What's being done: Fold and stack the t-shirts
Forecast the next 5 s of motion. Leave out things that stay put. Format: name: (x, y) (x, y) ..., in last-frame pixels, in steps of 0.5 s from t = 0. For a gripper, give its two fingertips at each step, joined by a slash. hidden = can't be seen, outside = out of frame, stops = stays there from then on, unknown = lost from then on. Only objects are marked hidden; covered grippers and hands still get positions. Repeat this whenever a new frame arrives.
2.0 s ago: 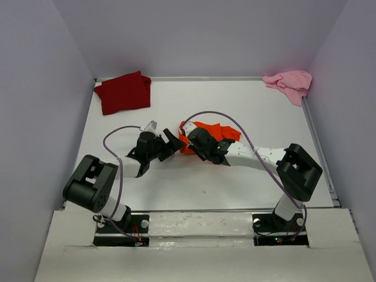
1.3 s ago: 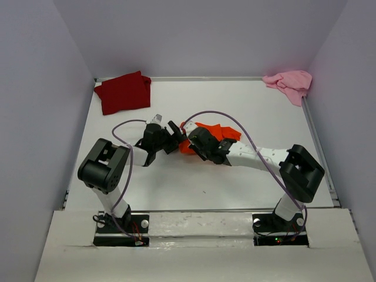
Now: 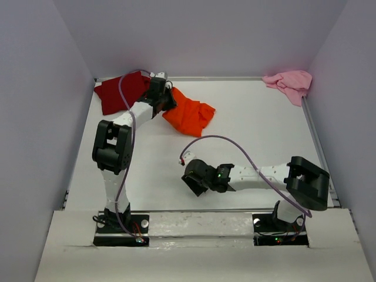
orange t-shirt: (188, 114) (175, 106) (160, 94) (146, 89) (141, 86) (132, 86) (132, 84) (142, 71) (136, 79) (128, 88) (125, 92)
robot's left gripper: (176, 105)/(176, 105) (159, 98)/(159, 98) (149, 83)/(149, 83) (132, 80)/(132, 80) (131, 73)/(131, 73) (117, 76)/(117, 76) (120, 73)/(120, 73) (138, 61)/(138, 61) (129, 64)/(129, 64) (113, 85)/(113, 85) (102, 98)/(110, 94)
robot's right gripper: (193, 187)/(202, 179) (181, 204)/(189, 195) (172, 205)/(180, 196) (187, 202)/(196, 193) (196, 183)/(207, 176) (198, 186)/(208, 179) (197, 187)/(208, 179) (197, 188)/(208, 180) stops

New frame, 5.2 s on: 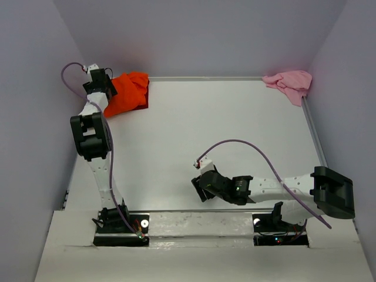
robot's left gripper: (97, 99)/(110, 93) (103, 85)/(116, 79) (125, 94)/(137, 90) (126, 95)/(138, 90) (135, 62)/(152, 59) (151, 112)/(170, 113) (138, 125)/(159, 127) (137, 127)/(158, 128) (145, 130)/(165, 132) stops
robot's right gripper: (197, 190)/(207, 182) (196, 191)/(206, 183) (196, 192)/(206, 184) (195, 193)/(205, 185) (194, 190)/(204, 182) (191, 175)/(202, 168) (216, 132)/(231, 130) (239, 130)/(254, 133) (235, 130)/(249, 132) (230, 132)/(244, 133) (232, 135)/(246, 137)

